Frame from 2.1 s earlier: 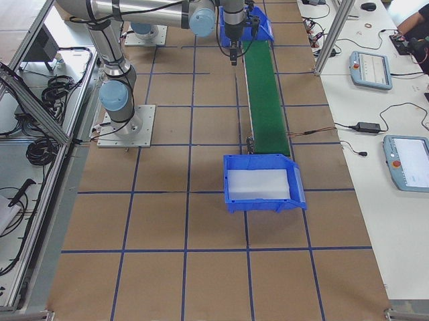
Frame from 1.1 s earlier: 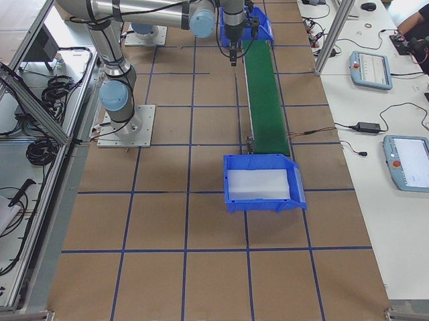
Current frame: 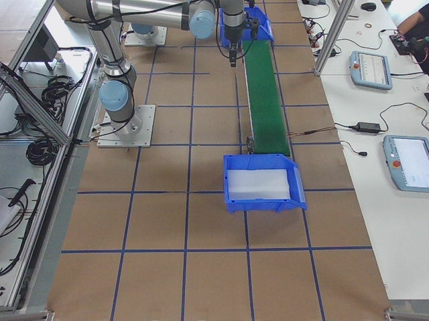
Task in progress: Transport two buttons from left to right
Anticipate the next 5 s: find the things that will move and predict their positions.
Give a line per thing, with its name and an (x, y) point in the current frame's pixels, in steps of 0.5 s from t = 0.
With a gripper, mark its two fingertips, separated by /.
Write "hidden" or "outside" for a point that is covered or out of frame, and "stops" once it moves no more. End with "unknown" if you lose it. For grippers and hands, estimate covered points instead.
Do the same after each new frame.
red push button: hidden hidden hidden hidden (254, 35) (254, 39) (255, 43) (256, 46) (256, 48) stops
right gripper: (238, 27)/(238, 24) (239, 19)/(239, 16) (241, 11)/(241, 8) (244, 14)/(244, 12) (251, 32)/(251, 29) (254, 40)/(254, 37) (254, 44)/(254, 41) (252, 40)/(252, 36) (247, 24)/(247, 21) outside outside

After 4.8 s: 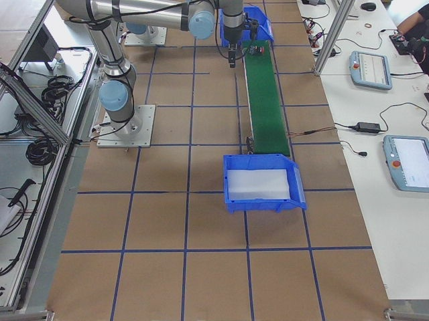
red push button: (257, 50) (257, 52) (257, 53) (258, 55) (258, 56) (258, 58) (258, 59) (259, 61) (259, 63) stops
right gripper: outside outside outside (246, 29)/(246, 26) (250, 33)/(250, 29) (253, 35)/(253, 32) (248, 34)/(248, 31) (243, 34)/(243, 31) (239, 33)/(239, 30) stops

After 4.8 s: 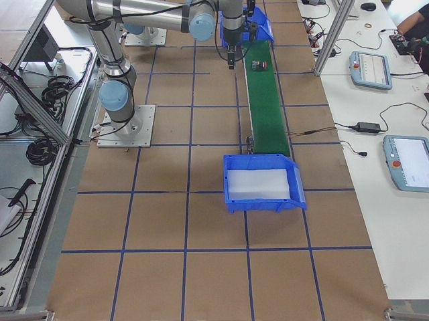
red push button: (259, 66) (260, 67) (260, 69) (260, 71) (260, 73) (261, 74) (261, 76) stops
left gripper: (231, 69)/(231, 66) (231, 69)/(231, 66) (231, 69)/(231, 66) (231, 70)/(231, 66) (238, 73)/(238, 69) (246, 77)/(246, 72) (254, 80)/(254, 76) (258, 82)/(258, 77) stops
right gripper: (238, 29)/(238, 27) (244, 34)/(244, 31) (250, 38)/(250, 36) (255, 43)/(255, 40) (256, 39)/(256, 36) (255, 33)/(255, 30) (255, 27)/(255, 24) outside outside outside outside

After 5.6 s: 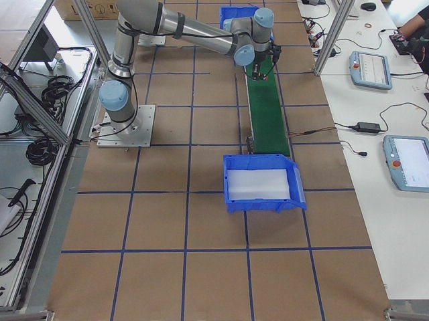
red push button: (259, 77) (256, 70) (253, 95) (256, 127) (261, 155) (259, 166) (258, 178) (254, 186) stops
yellow push button: hidden hidden hidden hidden (254, 59) (254, 61) (255, 62) (255, 65) (255, 67) (255, 68) hidden
left gripper: (255, 79)/(255, 76) (251, 72)/(251, 69) (248, 98)/(248, 95) (250, 131)/(250, 127) (256, 159)/(256, 155) (255, 171)/(255, 166) (254, 182)/(254, 177) (252, 191)/(252, 183) (249, 184)/(249, 177) (247, 163)/(247, 157) (247, 128)/(247, 123)

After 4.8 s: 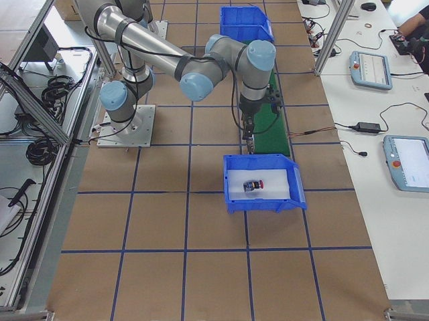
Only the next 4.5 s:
yellow push button: hidden (256, 72) (256, 73) (257, 75) (257, 77) (257, 79) (257, 81) (258, 83) (258, 85) (258, 87)
left gripper: (247, 139)/(247, 134) (247, 105)/(247, 101) (247, 88)/(247, 84) (245, 82)/(245, 78) (246, 78)/(246, 74) (250, 79)/(250, 75) (254, 81)/(254, 77) (256, 84)/(256, 80) (258, 87)/(258, 83) (260, 91)/(260, 86)

